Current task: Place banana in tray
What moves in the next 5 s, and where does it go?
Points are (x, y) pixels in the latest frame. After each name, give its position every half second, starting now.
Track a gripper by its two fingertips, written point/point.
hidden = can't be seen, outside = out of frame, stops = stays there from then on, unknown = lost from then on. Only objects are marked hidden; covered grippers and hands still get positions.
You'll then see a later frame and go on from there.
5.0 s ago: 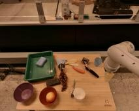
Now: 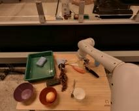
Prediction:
pale yellow toy banana: (73, 64) (72, 64) (71, 63) (70, 63) (70, 63) (69, 62) (68, 62) (67, 62) (66, 61) (66, 61) (65, 60)
robot's right gripper: (80, 66)/(76, 55) (79, 65)/(76, 55) (79, 65)/(75, 55) (79, 66)/(75, 55) (78, 66)/(74, 56) (77, 67)/(74, 57) (77, 67)/(74, 57) (76, 66)/(74, 59) (75, 63)/(75, 62) (74, 61)/(74, 60) (71, 59)/(70, 58)

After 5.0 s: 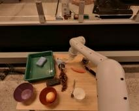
pale yellow toy banana: (65, 60) (64, 60) (63, 60) (62, 60) (61, 60) (60, 60) (60, 60) (59, 60) (58, 60) (57, 60) (56, 60)
light blue toy: (60, 62) (61, 62) (61, 62) (61, 62) (62, 62) (62, 62) (62, 62) (63, 62) stops
robot's right gripper: (71, 59)/(70, 58) (64, 58)/(64, 57) (62, 59)/(60, 54) (62, 61)/(57, 51) (59, 58)/(56, 53) (58, 58)/(54, 52) (57, 59)/(51, 49) stops

